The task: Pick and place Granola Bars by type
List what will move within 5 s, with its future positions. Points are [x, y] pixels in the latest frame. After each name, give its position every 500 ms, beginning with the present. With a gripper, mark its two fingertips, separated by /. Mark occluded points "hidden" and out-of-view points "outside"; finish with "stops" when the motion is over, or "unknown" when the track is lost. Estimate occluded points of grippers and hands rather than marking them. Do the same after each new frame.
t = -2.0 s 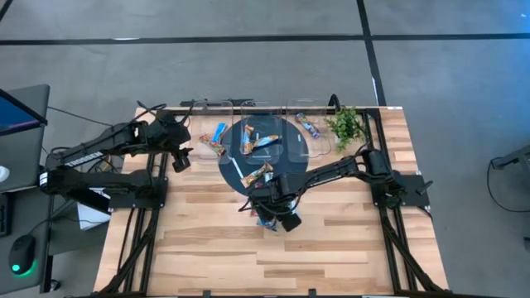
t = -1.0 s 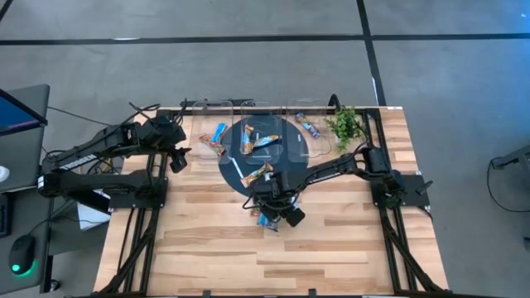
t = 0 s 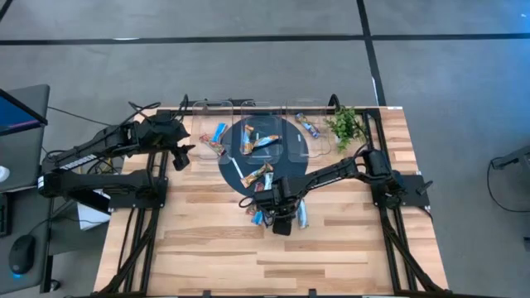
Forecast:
robot's right gripper: [283, 220]/[284, 213] [282, 216]/[282, 213] [276, 213]/[276, 212] [270, 218]/[270, 206] [275, 219]/[273, 204] [278, 216]/[278, 204] [279, 216]/[279, 212] [276, 224]/[277, 221] [273, 217]/[274, 214] [292, 153]/[294, 151] [309, 124]/[311, 122]

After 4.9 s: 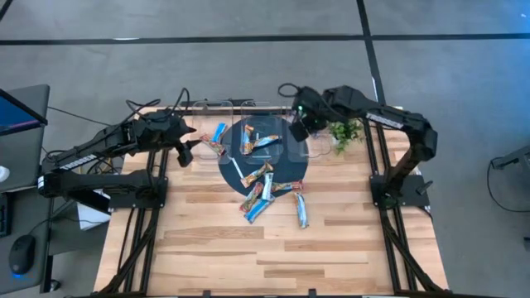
robot's left gripper: [197, 131]/[201, 139] [199, 127]/[204, 135] [201, 132]/[206, 139] [223, 156]/[225, 164] [243, 170]/[245, 179] [250, 184]/[253, 193] [251, 185]/[254, 194] [252, 194]/[255, 202] [251, 194]/[254, 203] [251, 196]/[254, 204] [251, 201]/[253, 205]
robot's right gripper: [308, 125]/[311, 124] [309, 132]/[312, 130] [308, 130]/[316, 122] [308, 128]/[313, 116] [320, 128]/[325, 117] [325, 137]/[326, 126] [337, 147]/[338, 140] [338, 155]/[339, 148] stops

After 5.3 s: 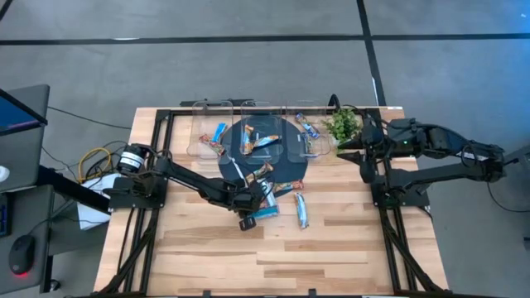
robot's left gripper: [252, 207]/[253, 208] [244, 201]/[244, 203] [234, 157]/[234, 159] [211, 131]/[211, 132] [205, 133]/[205, 134] [201, 126]/[203, 132] [201, 125]/[206, 133] [191, 125]/[195, 134] [195, 128]/[199, 136] [200, 131]/[204, 139] [200, 131]/[204, 139]
robot's right gripper: [337, 155]/[338, 148] [334, 156]/[334, 149] [326, 159]/[327, 152] [315, 165]/[316, 159] [312, 164]/[314, 158] [307, 166]/[309, 161] [295, 185]/[296, 179] [294, 200]/[296, 194] [305, 207]/[310, 204] [301, 205]/[310, 200] [295, 218]/[305, 212]

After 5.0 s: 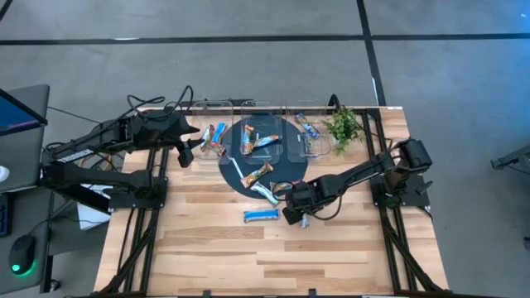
light blue and orange granola bar: [303, 210] hidden hidden hidden [277, 201] [268, 166] [259, 131] [253, 133] [253, 143] stops
robot's left gripper: [200, 131]/[204, 139] [200, 131]/[204, 139] [200, 131]/[204, 139] [200, 131]/[204, 139] [200, 131]/[204, 139] [200, 131]/[204, 139] [201, 130]/[205, 138] [201, 129]/[206, 137] [202, 128]/[206, 136] [209, 142]/[211, 150] [235, 160]/[235, 169]
robot's right gripper: [295, 218]/[305, 212] [297, 218]/[306, 211] [302, 217]/[305, 214] [301, 222]/[302, 218] [280, 214]/[281, 211] [268, 152]/[269, 151] [256, 138]/[258, 137] [252, 132]/[255, 132] [252, 133]/[258, 132] [256, 140]/[260, 133] [288, 174]/[290, 165]

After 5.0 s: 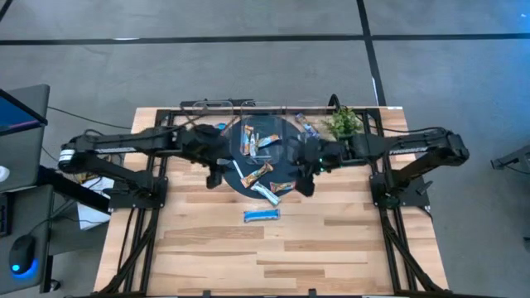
robot's left gripper: [235, 160]/[235, 169] [244, 190]/[243, 199] [247, 194]/[246, 202] [238, 194]/[237, 202] [238, 193]/[237, 202] [239, 193]/[237, 201] [239, 192]/[237, 200] [239, 191]/[237, 200] [239, 189]/[237, 197] [241, 183]/[240, 192] [240, 183]/[240, 192]
robot's right gripper: [288, 174]/[290, 165] [300, 181]/[302, 173] [289, 198]/[289, 190] [268, 220]/[266, 213] [264, 224]/[263, 217] [262, 218]/[262, 210] [266, 216]/[266, 208] [265, 216]/[265, 214] [286, 172]/[287, 170] [305, 134]/[308, 133] [303, 140]/[309, 138]

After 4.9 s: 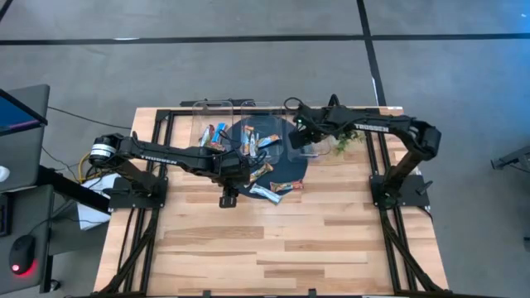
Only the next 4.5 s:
white and pale blue granola bar: [265, 194] [265, 194] [266, 194] [266, 194] [265, 194] [274, 175] [282, 157] [265, 142] [264, 147] [267, 148]
robot's left gripper: [240, 183]/[240, 192] [245, 179]/[245, 188] [266, 183]/[265, 192] [268, 191]/[266, 199] [265, 188]/[263, 196] [263, 197]/[263, 199] [278, 157]/[278, 160] [256, 132]/[257, 136] [253, 140]/[256, 149] [230, 122]/[235, 130]
robot's right gripper: [304, 139]/[309, 138] [297, 132]/[305, 126] [309, 154]/[315, 144] [327, 167]/[332, 159] [329, 168]/[332, 161] [329, 166]/[332, 159] [328, 166]/[332, 160] [320, 169]/[324, 163] stops

